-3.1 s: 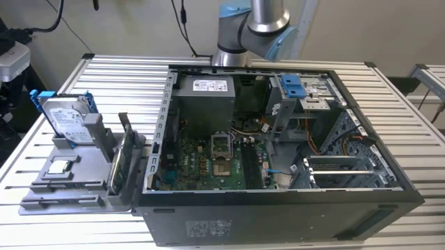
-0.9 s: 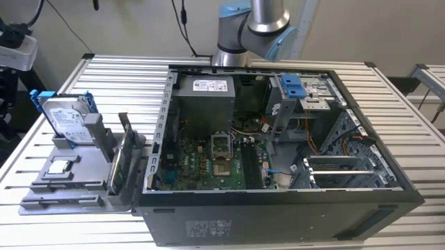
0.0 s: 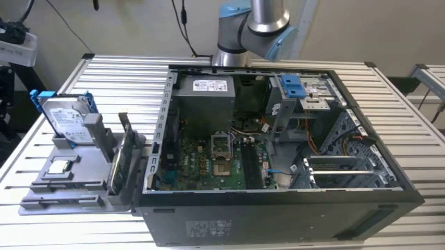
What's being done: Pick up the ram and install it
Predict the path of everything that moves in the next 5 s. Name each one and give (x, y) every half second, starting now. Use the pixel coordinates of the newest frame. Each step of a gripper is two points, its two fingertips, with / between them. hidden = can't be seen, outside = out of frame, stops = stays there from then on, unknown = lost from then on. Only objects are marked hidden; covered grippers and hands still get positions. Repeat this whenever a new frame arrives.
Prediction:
gripper: (8, 142)/(8, 142) (8, 142)/(8, 142) (8, 142)/(8, 142) (8, 142)/(8, 143) (12, 137)/(4, 148) (15, 133)/outside (16, 132)/outside (19, 135)/(2, 155) (23, 139)/(8, 158) (28, 142)/(12, 162) (31, 146)/(16, 165)

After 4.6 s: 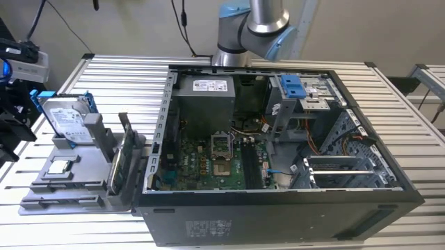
gripper: (28, 143)/(13, 162) (32, 146)/(17, 166) (34, 149)/(20, 168) (36, 151)/(22, 170) (38, 154)/(25, 173) (40, 157)/(27, 176) (42, 159)/(29, 178) (43, 161)/(31, 180) (44, 162)/(33, 182) (46, 165)/(34, 184) (46, 167)/(35, 186)

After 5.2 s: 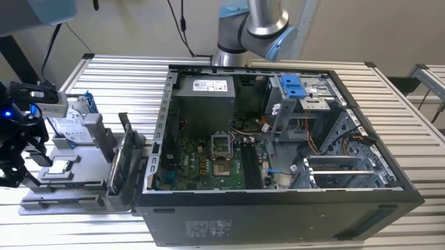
gripper: (46, 168)/(36, 187) (48, 172)/(38, 191) (50, 174)/(40, 193) (52, 177)/(43, 196) (54, 179)/(44, 198) (54, 180)/(45, 199) (55, 181)/(46, 199) (55, 181)/(46, 200) (56, 182)/(47, 201) stops

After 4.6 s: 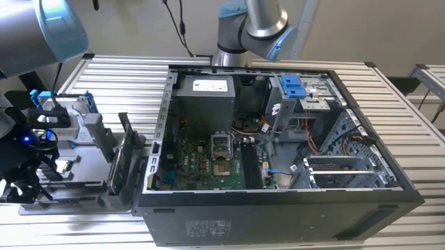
gripper: (57, 183)/(48, 202) (58, 184)/(49, 203) (58, 185)/(50, 204) (59, 188)/(50, 207) (59, 191)/(51, 210) (60, 193)/(52, 212) (61, 194)/(53, 213) (61, 195)/(53, 214) (62, 196)/(54, 214) (62, 196)/(54, 214) (60, 202)/(57, 208)

